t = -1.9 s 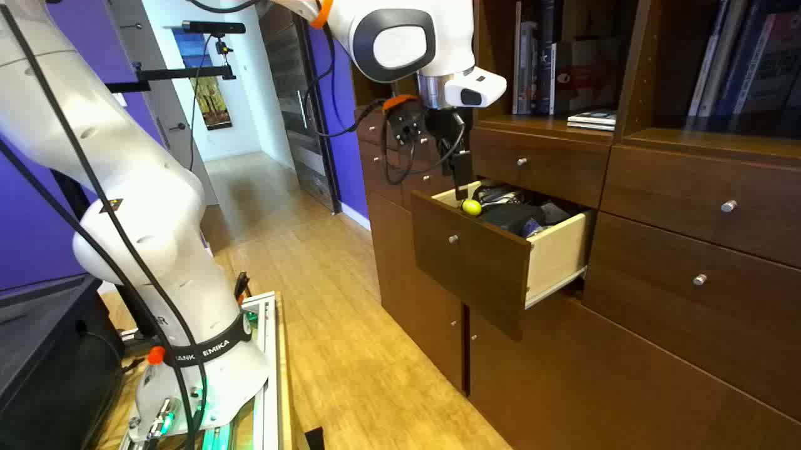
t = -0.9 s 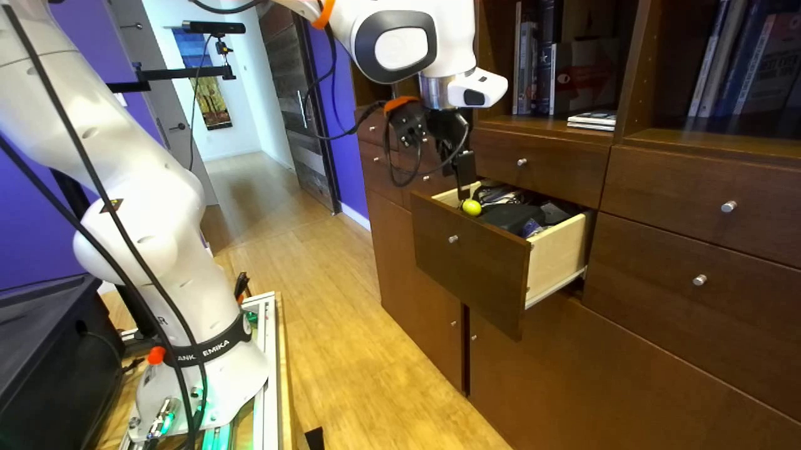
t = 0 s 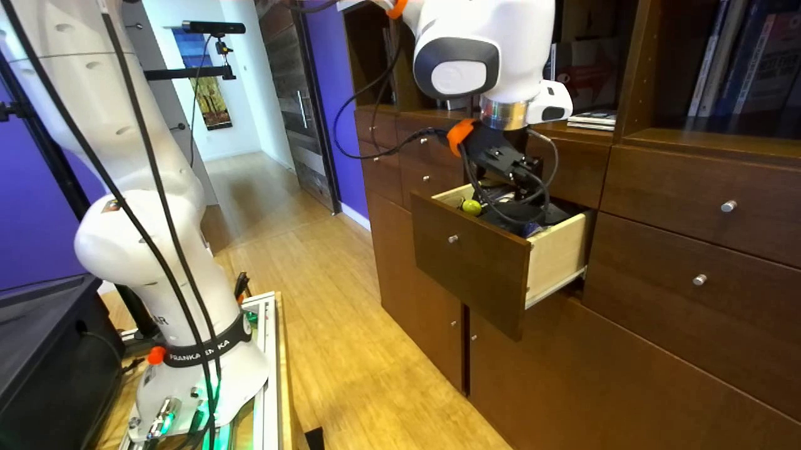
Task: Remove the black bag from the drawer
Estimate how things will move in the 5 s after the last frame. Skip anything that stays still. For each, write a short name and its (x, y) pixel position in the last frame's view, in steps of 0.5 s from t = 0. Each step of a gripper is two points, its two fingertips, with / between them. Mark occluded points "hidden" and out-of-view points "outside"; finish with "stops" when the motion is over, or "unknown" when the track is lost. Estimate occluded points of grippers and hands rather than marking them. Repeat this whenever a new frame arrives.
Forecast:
black bag: (507, 219) (507, 219) (507, 219) (505, 219) (497, 212) (490, 206) (482, 199) (483, 200) (486, 206) (488, 212) (488, 212)
gripper: (517, 197)/(482, 177) (538, 215)/(501, 195) (544, 221)/(507, 200) (540, 226)/(504, 205) (533, 214)/(498, 190) (520, 196)/(485, 172) (495, 179)/(461, 154) (476, 181)/(443, 155) (503, 175)/(466, 154) (516, 179)/(478, 162) (524, 185)/(481, 172)

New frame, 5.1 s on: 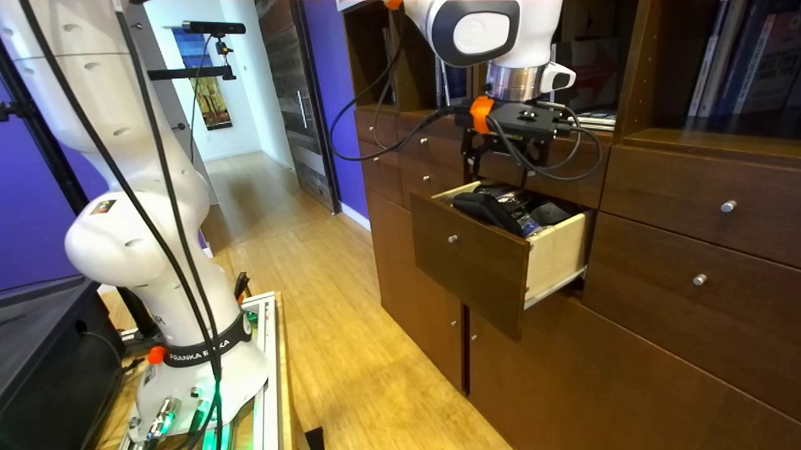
black bag: (488, 212) (488, 212) (488, 212) (488, 212) (488, 212) (491, 212) (495, 212) (498, 211) (497, 209) (496, 187) (501, 133)
gripper: (522, 185)/(478, 175) (524, 185)/(477, 182) (537, 181)/(489, 190) (526, 184)/(483, 197) (514, 190)/(475, 204) (510, 196)/(472, 211) (519, 187)/(483, 207) (519, 191)/(491, 208) (512, 200)/(494, 210) (503, 188)/(483, 196) (514, 125)/(492, 136)

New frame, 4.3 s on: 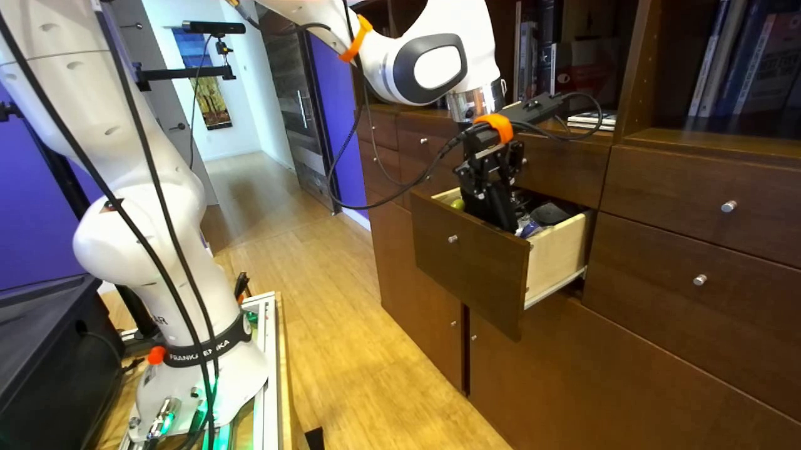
black bag: (494, 205) (499, 151) (504, 97) (508, 62) (513, 65) (518, 68) (521, 71) (522, 73) (529, 76) (539, 78) (548, 88)
gripper: (508, 196)/(489, 206) (511, 150)/(489, 159) (513, 71)/(493, 86) (515, 51)/(499, 69) (521, 54)/(506, 74) (524, 53)/(510, 74) (524, 53)/(510, 74) (524, 57)/(510, 77) (524, 64)/(510, 84) (543, 62)/(529, 83) (552, 69)/(538, 89)

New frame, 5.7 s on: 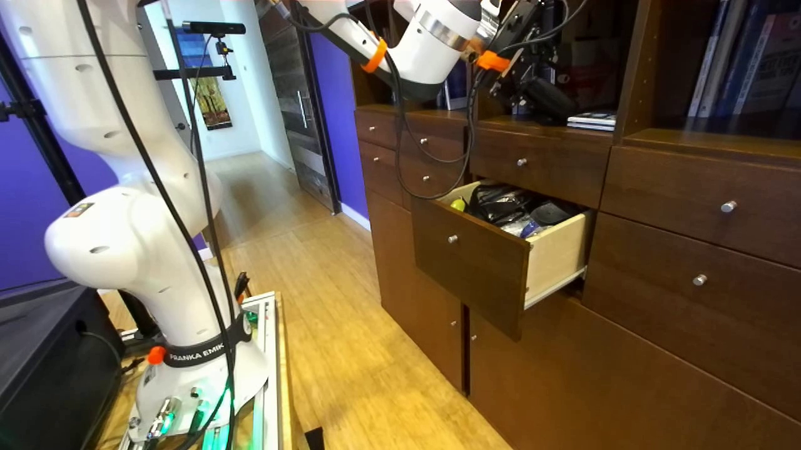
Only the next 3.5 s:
black bag: (548, 99) (541, 102) (540, 105) (540, 108) stops
gripper: (559, 71)/(536, 101) (556, 66)/(526, 103) (542, 89)/(511, 118) (546, 83)/(512, 111) (541, 78)/(502, 98) (536, 82)/(493, 96) (514, 79)/(469, 89) (475, 78)/(431, 85)

